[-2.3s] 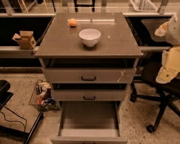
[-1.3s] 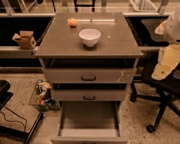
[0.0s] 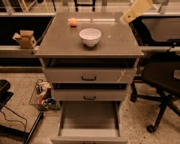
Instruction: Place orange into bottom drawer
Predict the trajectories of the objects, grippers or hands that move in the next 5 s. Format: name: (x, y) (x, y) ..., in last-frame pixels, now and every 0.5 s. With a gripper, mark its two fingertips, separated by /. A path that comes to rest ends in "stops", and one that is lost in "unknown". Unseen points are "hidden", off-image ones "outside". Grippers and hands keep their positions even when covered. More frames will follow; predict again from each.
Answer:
robot gripper: (123, 22)/(131, 3) (99, 10)/(109, 1) (90, 6)/(101, 1) (88, 5)/(99, 1) (85, 3)/(96, 0) (75, 7)/(93, 0) (70, 11)/(89, 3) (67, 16)/(86, 8) (63, 22)/(83, 12) (59, 25)/(81, 15) (58, 27)/(80, 17)

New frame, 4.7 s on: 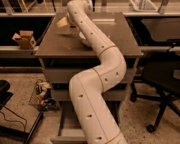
robot gripper: (58, 26)/(80, 16) (58, 27)/(80, 17) (58, 24)/(80, 16) (59, 26)/(81, 18) (60, 28)/(81, 19) (61, 27)/(80, 20) (65, 24)/(75, 21) (65, 24)/(75, 21) (65, 24)/(75, 21) (63, 21)/(73, 17) (72, 18)/(81, 13)

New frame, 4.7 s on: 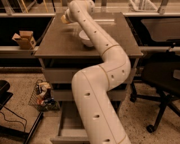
orange: hidden hidden hidden (112, 16) (117, 37) (112, 65) (109, 86) (108, 96) (105, 98) (103, 102) (106, 111)
robot gripper: (63, 20)/(73, 15) (76, 17)/(86, 13) (89, 15)/(98, 10) (104, 18)/(112, 11) (109, 40)/(115, 33) (106, 68)/(111, 61) (103, 87)/(107, 82) (103, 98)/(107, 93) (100, 99)/(104, 94) (99, 103)/(102, 99) (102, 112)/(105, 108)

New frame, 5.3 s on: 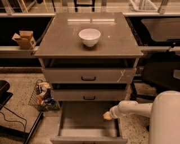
orange: (109, 116) (106, 120) (105, 122) (98, 124) (92, 127) (91, 124) (91, 124) (91, 126) (90, 129) (91, 132) (90, 132)
robot gripper: (104, 117)/(108, 113) (102, 121)/(106, 117) (100, 122)/(104, 118) (94, 125)/(98, 121) (88, 127)/(91, 124) (87, 125)/(90, 122) (87, 125)/(91, 121) (86, 125)/(91, 120) (84, 126)/(93, 118) (84, 126)/(94, 118) (91, 127)/(101, 119)

